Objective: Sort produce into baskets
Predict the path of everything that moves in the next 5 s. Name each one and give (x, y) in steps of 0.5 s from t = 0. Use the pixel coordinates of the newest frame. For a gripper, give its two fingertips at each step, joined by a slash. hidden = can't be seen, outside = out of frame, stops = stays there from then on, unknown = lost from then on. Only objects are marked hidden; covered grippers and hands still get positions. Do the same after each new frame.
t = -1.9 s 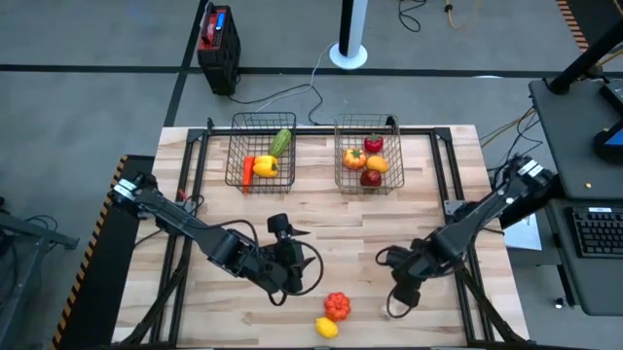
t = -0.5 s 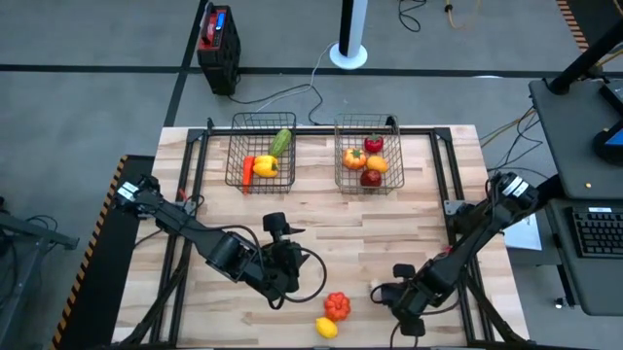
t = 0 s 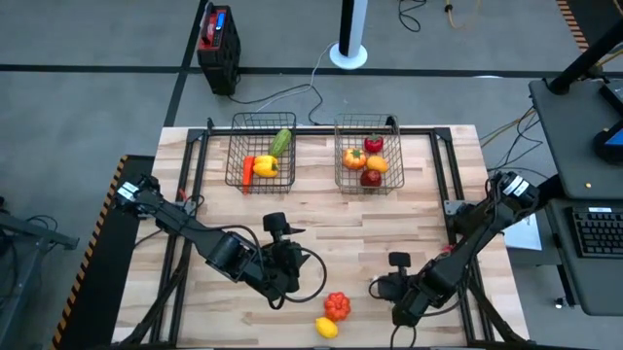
white garlic bulb: (387, 312) (387, 312) hidden hidden (352, 268) (346, 267) (346, 267) (344, 266) (336, 254) (329, 242) hidden
robot's left gripper: (305, 230)/(310, 253) (306, 230)/(310, 253) (309, 234)/(314, 256) (325, 252)/(326, 274) (343, 261)/(342, 284) (343, 253)/(343, 277) (347, 254)/(347, 276) (348, 260)/(347, 271) (347, 258)/(347, 271) (314, 201)/(316, 212) (278, 163)/(281, 173)
robot's right gripper: (385, 292)/(385, 290) (382, 297)/(384, 277) (378, 297)/(380, 284) (374, 280)/(374, 278) (354, 272)/(354, 270) (347, 268)/(347, 267) (344, 267)/(344, 266) (344, 269)/(345, 263) (347, 270)/(349, 254) (354, 266)/(358, 246) (352, 267)/(356, 248)

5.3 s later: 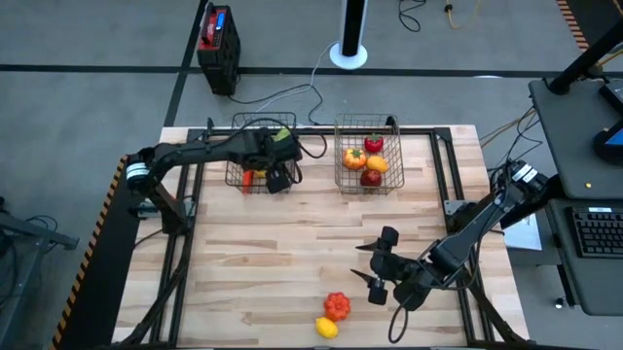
red-orange pumpkin: (337, 306) (337, 306) (337, 306) (337, 306) (337, 306) (336, 303) (334, 300) (333, 297) stops
robot's left gripper: (272, 155)/(277, 167) (275, 157)/(282, 175) (296, 240)/(300, 261) (311, 276)/(315, 295) (316, 291)/(317, 297) (319, 304)/(319, 304) (321, 303)/(321, 303) (323, 300)/(323, 300) stops
robot's right gripper: (352, 268)/(356, 248) (352, 273)/(357, 254) (360, 289)/(361, 271) (365, 307)/(363, 289) (355, 308)/(355, 291) (349, 316)/(349, 291) (347, 317)/(346, 291) (341, 311)/(341, 285) (338, 308)/(337, 283) (337, 305)/(334, 280) (337, 302)/(335, 280)

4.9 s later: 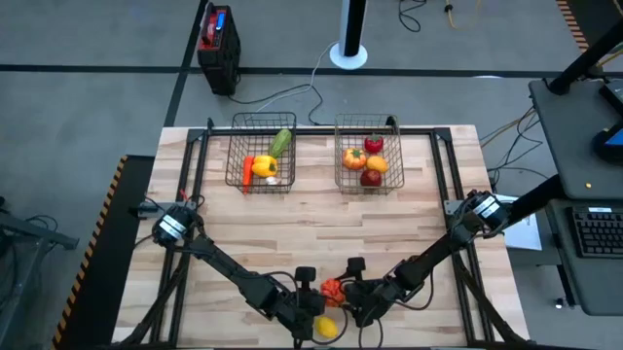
red-orange pumpkin: (333, 293) (334, 289) (334, 286) (335, 282) (338, 278) (339, 276) (339, 275) (339, 275) (340, 276) (341, 277) (330, 256)
robot's left gripper: (326, 297)/(326, 297) (326, 287)/(326, 287) (327, 286)/(327, 286) (328, 288)/(328, 289) (321, 265)/(324, 285) (319, 257)/(324, 285) (321, 260)/(326, 290) (334, 263)/(337, 293) (339, 263)/(341, 291) stops
robot's right gripper: (337, 303)/(335, 280) (341, 298)/(339, 276) (344, 291)/(344, 269) (340, 295)/(340, 270) (343, 290)/(343, 265) (343, 288)/(344, 263) (343, 288)/(344, 263) (343, 288)/(344, 263) (344, 288)/(344, 263) (344, 290)/(344, 263) (347, 287)/(348, 259)

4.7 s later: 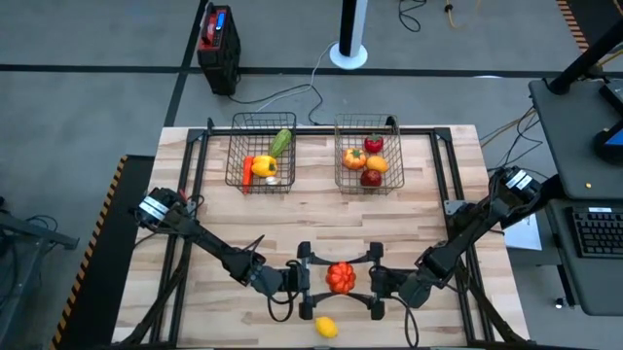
red-orange pumpkin: (341, 277) (322, 242) (304, 206) (285, 174) (268, 161) (275, 163) (279, 163) (279, 162) (279, 162) (279, 162) hidden
robot's left gripper: (339, 266)/(340, 290) (338, 263)/(340, 287) (321, 226)/(330, 248) (278, 162)/(290, 180) (270, 150)/(277, 169) (281, 150)/(283, 169) (279, 151)/(281, 171) (281, 152)/(283, 172) (280, 151)/(283, 171) (280, 144)/(284, 169) (300, 172)/(302, 200)
robot's right gripper: (344, 290)/(344, 263) (348, 285)/(350, 257) (350, 282)/(352, 254) (351, 282)/(353, 255) (350, 281)/(352, 253) (350, 280)/(353, 253) (351, 280)/(353, 253) (351, 280)/(353, 253) (351, 280)/(354, 253) (351, 280)/(354, 253) (351, 286)/(352, 259)

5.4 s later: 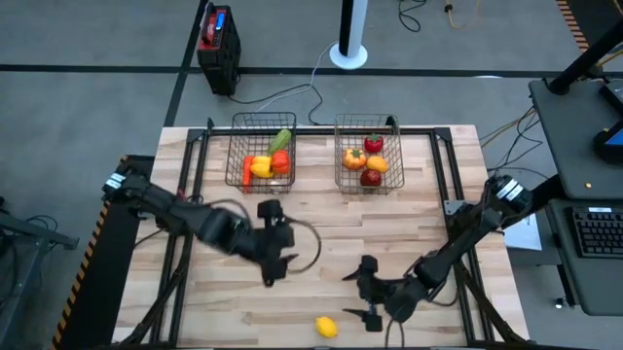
yellow lemon: (326, 327) (326, 327) (326, 327) (327, 325) (327, 323) (331, 316) (346, 272) (354, 204) (355, 186) (356, 167) (349, 176)
robot's left gripper: (295, 220)/(298, 251) (295, 264)/(296, 296) (302, 286)/(301, 314) (302, 287)/(302, 315) (302, 287)/(303, 315) (303, 286)/(303, 314) (303, 285)/(304, 313) (298, 270)/(301, 296) (299, 268)/(301, 293) (293, 245)/(298, 268) (278, 227)/(283, 252)
robot's right gripper: (343, 307)/(343, 280) (337, 335)/(337, 307) (334, 341)/(333, 314) (328, 340)/(327, 314) (327, 338)/(326, 315) (332, 325)/(331, 310) (344, 286)/(345, 269) (353, 200)/(359, 186) (359, 165)/(367, 154) (354, 167)/(362, 157) (351, 175)/(360, 163)

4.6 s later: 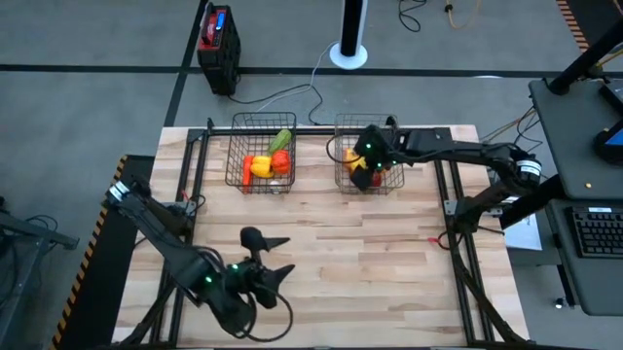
yellow lemon: (356, 163) (349, 176) stops
robot's left gripper: (290, 241)/(295, 265) (280, 230)/(284, 257) (293, 216)/(296, 241) (265, 184)/(271, 208) (250, 165)/(258, 186) (239, 169)/(246, 189) (239, 175)/(246, 194) (247, 185)/(251, 204) (250, 189)/(254, 208) stops
robot's right gripper: (355, 171)/(363, 161) (349, 176)/(359, 163) (330, 205)/(332, 186) (358, 202)/(359, 182) (366, 203)/(366, 183) (381, 202)/(380, 182) (398, 201)/(396, 182) (397, 202)/(397, 184) (394, 204)/(395, 187) stops

